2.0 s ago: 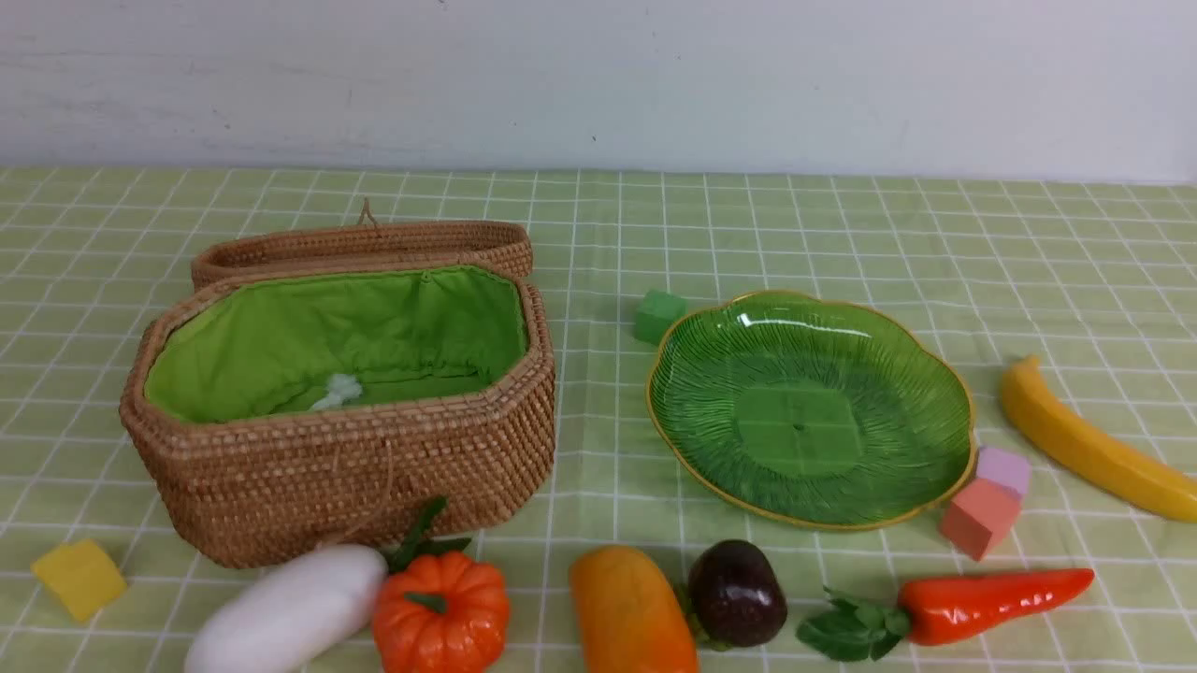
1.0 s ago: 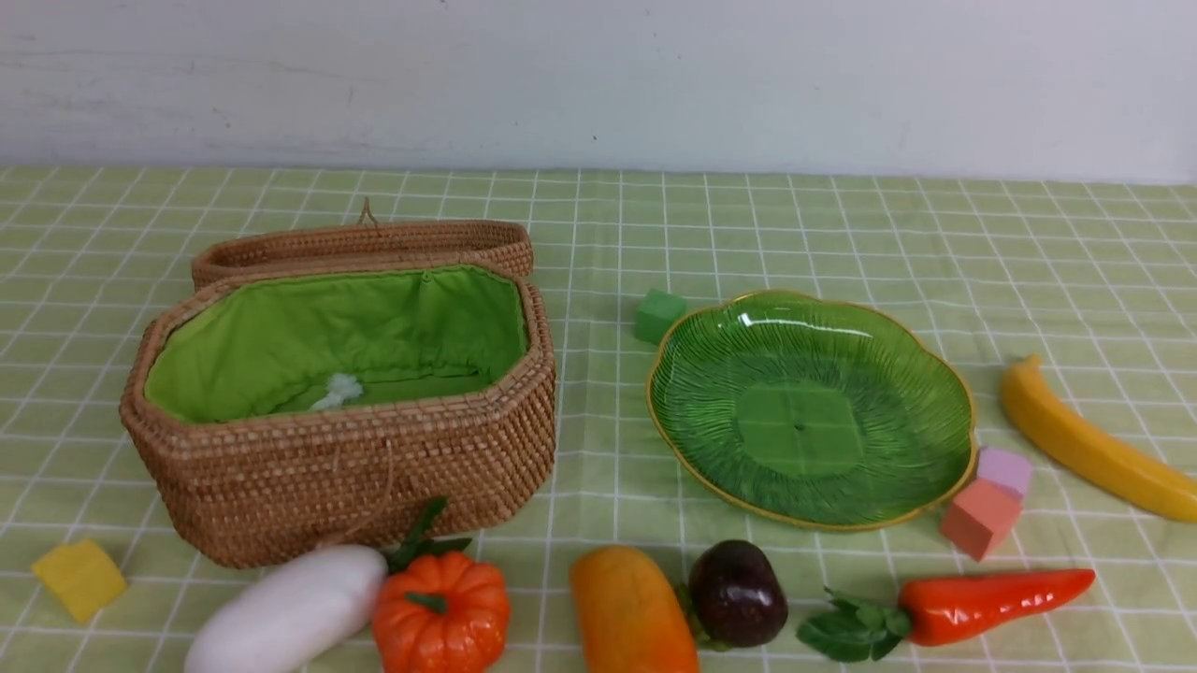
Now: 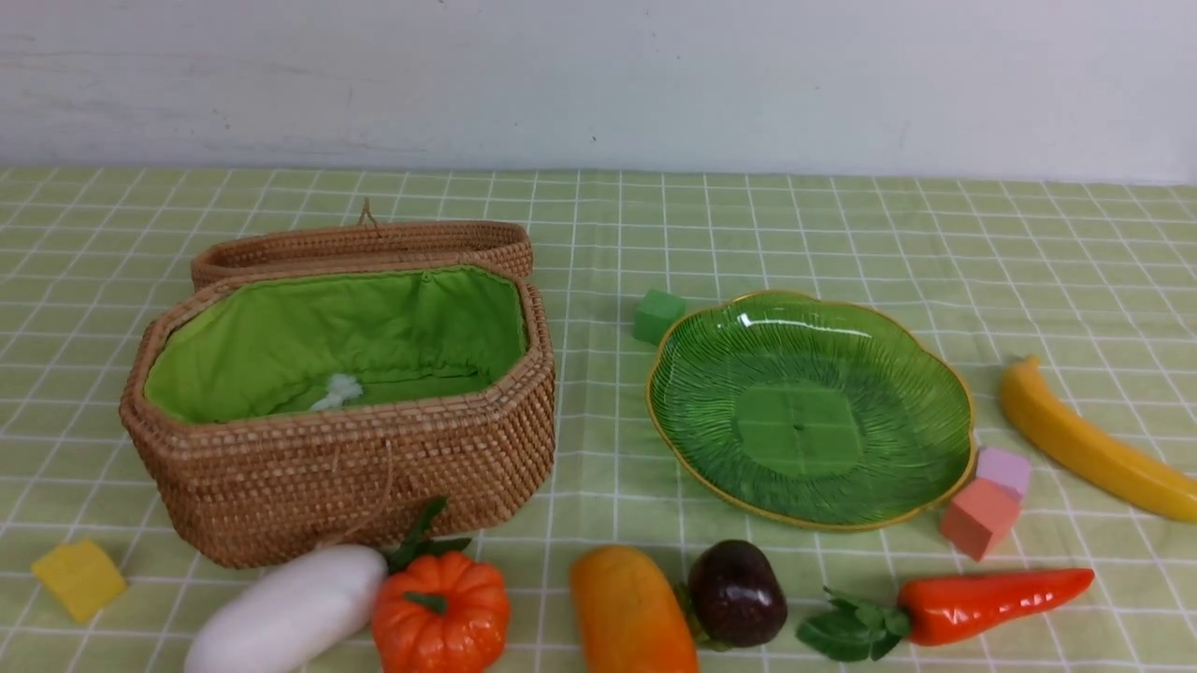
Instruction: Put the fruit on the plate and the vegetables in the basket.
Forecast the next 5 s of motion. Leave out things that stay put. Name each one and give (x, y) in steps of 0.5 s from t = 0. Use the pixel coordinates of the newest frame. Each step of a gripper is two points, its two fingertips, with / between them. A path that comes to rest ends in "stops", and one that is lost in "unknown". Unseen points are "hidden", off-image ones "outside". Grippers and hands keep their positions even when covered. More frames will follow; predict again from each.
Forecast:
white radish: (296, 609) (296, 609) (296, 609) (296, 609) (296, 609) (296, 609) (296, 609) (296, 609) (299, 621) (273, 615) (252, 496)
robot's left gripper: outside outside outside outside/(11, 432) (188, 547)/(239, 562) (224, 505)/(295, 588) (264, 569)/(317, 642) (279, 549)/(335, 620) (276, 602)/outside (253, 612)/outside (154, 526)/(217, 606)

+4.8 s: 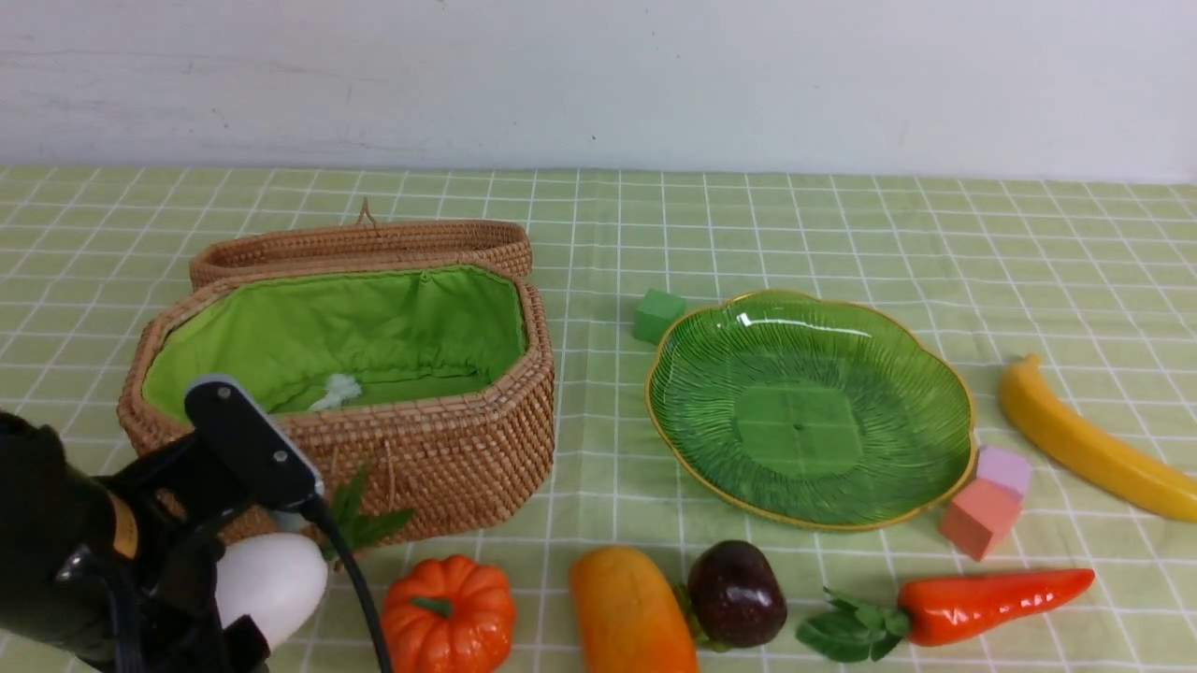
white radish: (239, 602) (270, 337) (311, 311) (352, 392) (365, 406) stops
orange pumpkin: (447, 617) (447, 617) (447, 617) (447, 617) (447, 617) (449, 616) (441, 611) (406, 588) (353, 515) (299, 443) (276, 382)
robot's left gripper: (191, 604)/outside (166, 273)/(241, 355) (297, 261)/(346, 334) (252, 319)/(337, 384) (344, 530)/(416, 531) (388, 606)/(454, 597) (408, 610)/(447, 606) (424, 577)/(428, 577) (379, 371)/(383, 371) (290, 328)/(302, 322) (311, 370)/(387, 327)

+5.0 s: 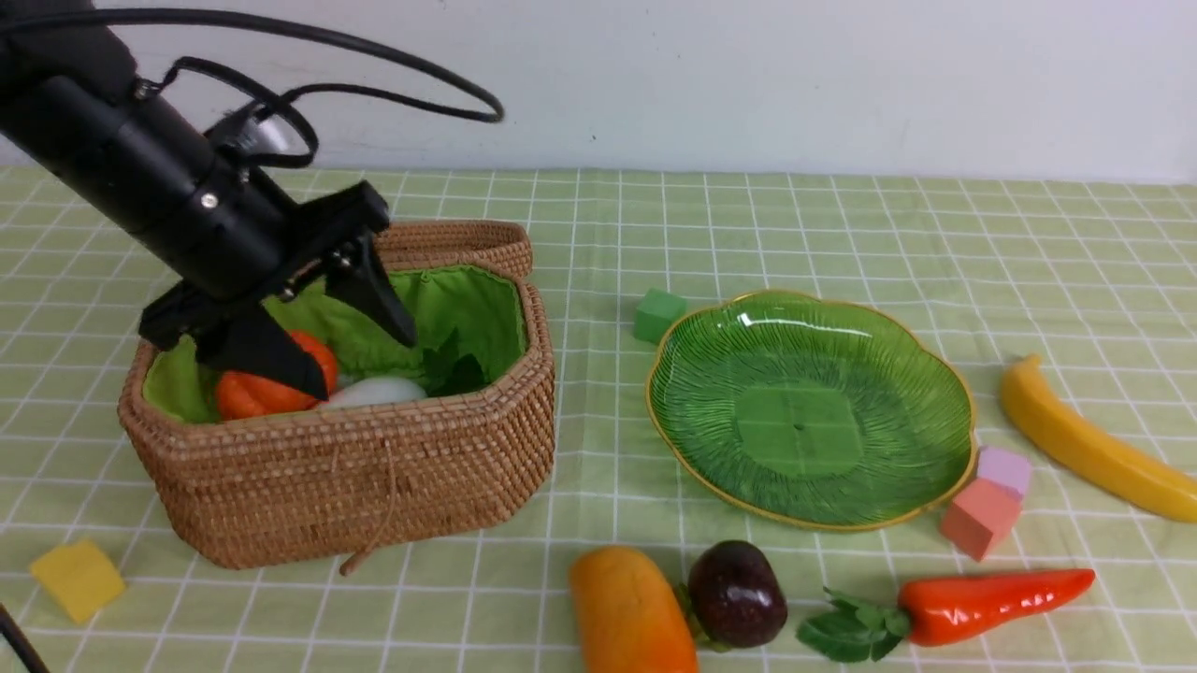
orange mango: (632, 615) (632, 615) (632, 615) (631, 616) (633, 555) (757, 352) (775, 396) (805, 362) (851, 351) stops
robot's left gripper: (323, 379)/(401, 336) (583, 519)/(694, 518) (577, 600)/(677, 586) (586, 618)/(678, 608) (574, 572)/(672, 580) (724, 285)/(816, 293) (746, 375)/(825, 382) (695, 211)/(795, 231) (405, 73)/(407, 74) outside outside

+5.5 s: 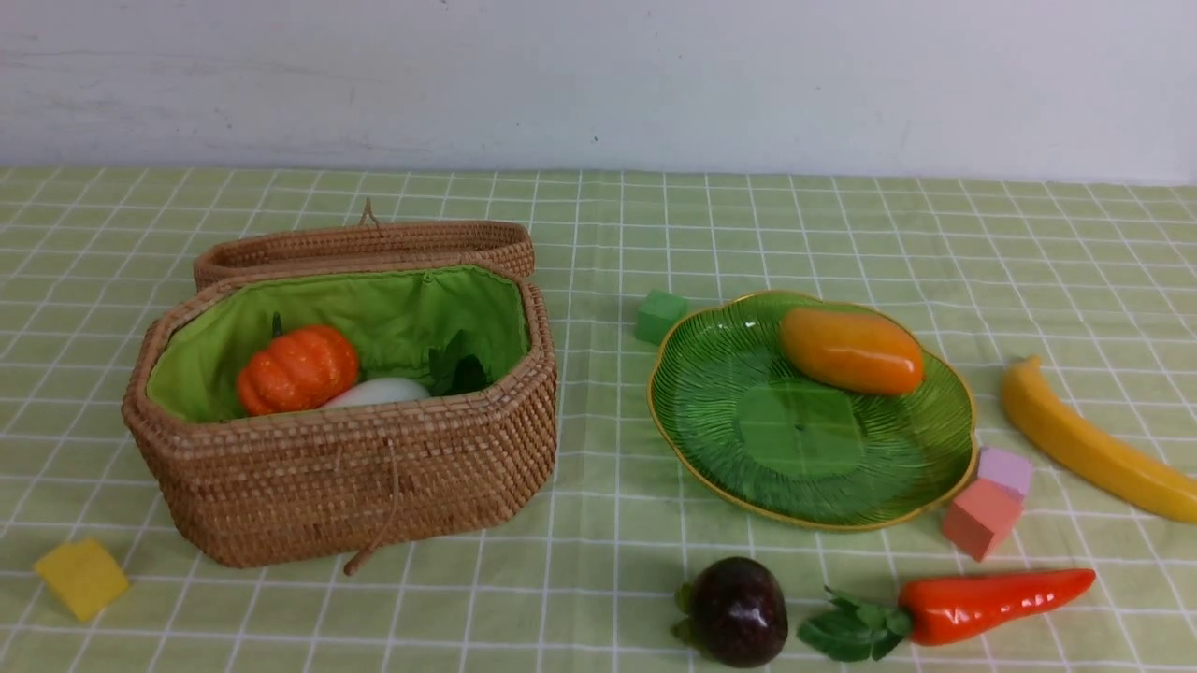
robot's left gripper: outside (73, 491)/(73, 491) outside outside stops

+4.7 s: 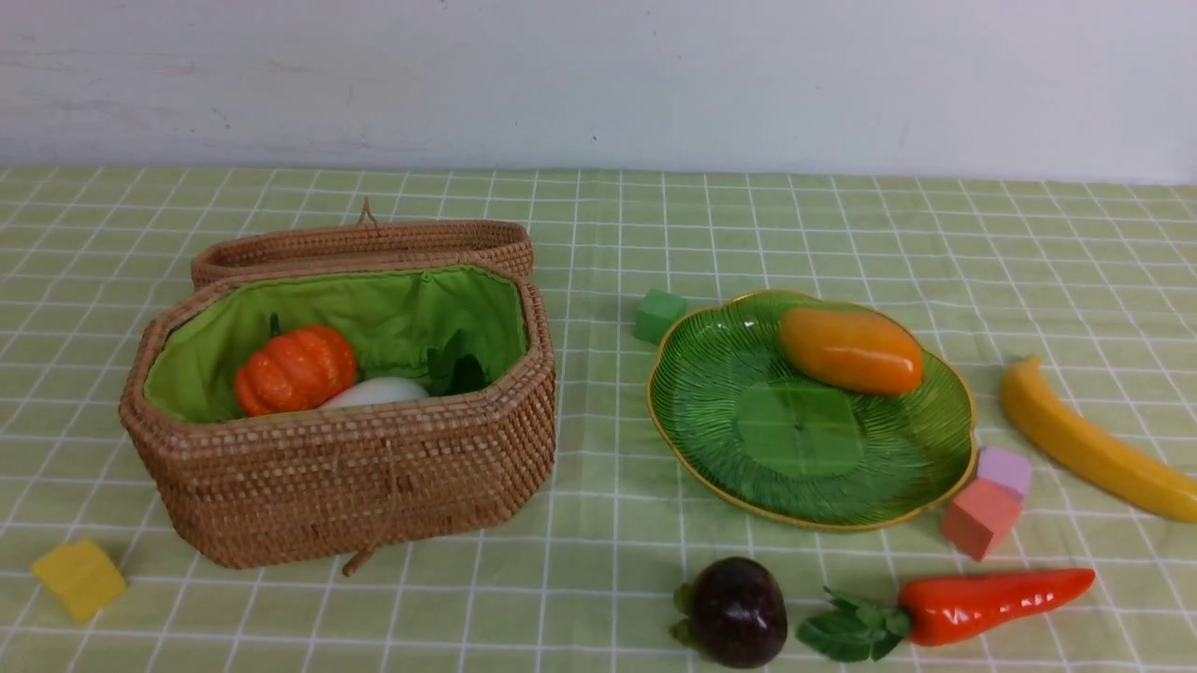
dark purple mangosteen: (733, 611) (733, 611) (733, 611) (733, 611) (733, 611) (733, 611) (733, 611) (733, 611) (733, 611) (732, 613) (747, 559)
green cucumber: hidden hidden hidden hidden hidden hidden (398, 276) (425, 341) (436, 366) stops
robot's right gripper: outside outside outside outside (974, 161)/(1037, 187) (434, 132)/(496, 128) (342, 263)/(411, 236) (533, 192)/(601, 150) (717, 505)/(797, 461) (694, 618)/(782, 598) (665, 559)/(741, 538)

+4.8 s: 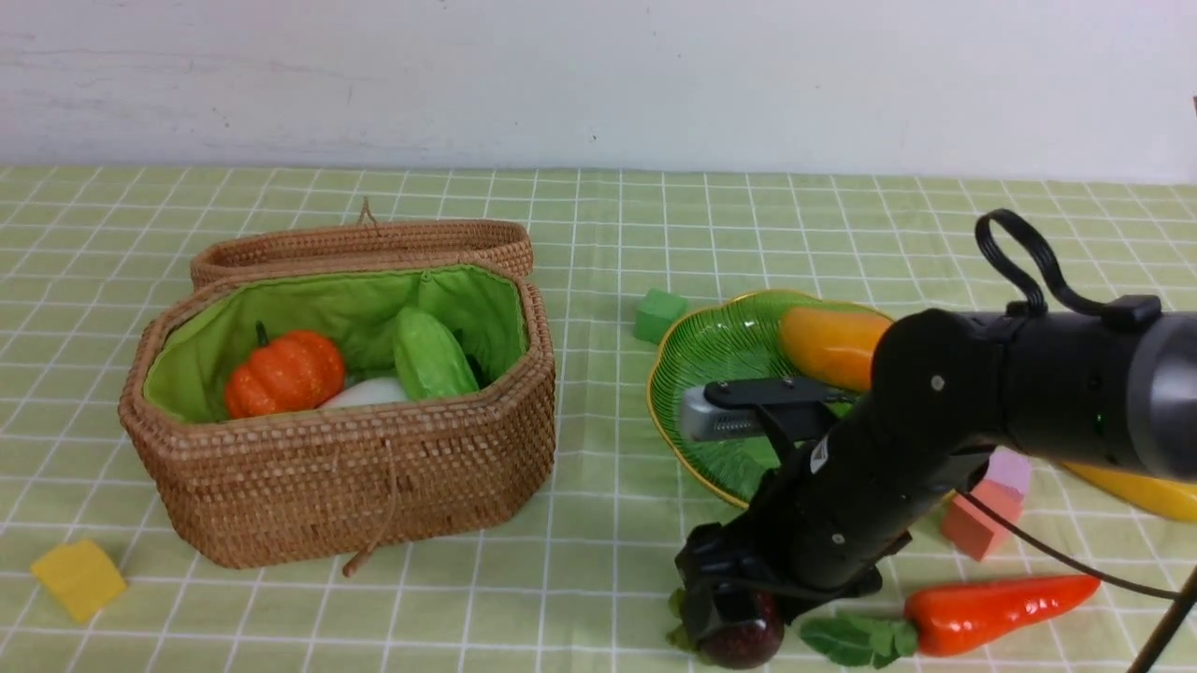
dark purple mangosteen: (731, 615) (770, 475) (789, 402) (798, 404) (805, 404) (804, 406) hidden (804, 406) stops
carrot with green leaves: (961, 619) (964, 622) (965, 624) (965, 624) (965, 624) (971, 639) (832, 560) (488, 291) (332, 233) (345, 344) (339, 351)
robot's right gripper: (692, 622)/(769, 603) (693, 347)/(769, 333) (750, 401)/(819, 400) (822, 391)/(906, 370) (1021, 660)/(1005, 574) outside/(963, 603) outside/(933, 636) (384, 236)/(408, 171) (309, 262)/(349, 226) (390, 248)/(445, 177) (988, 312)/(1047, 262)

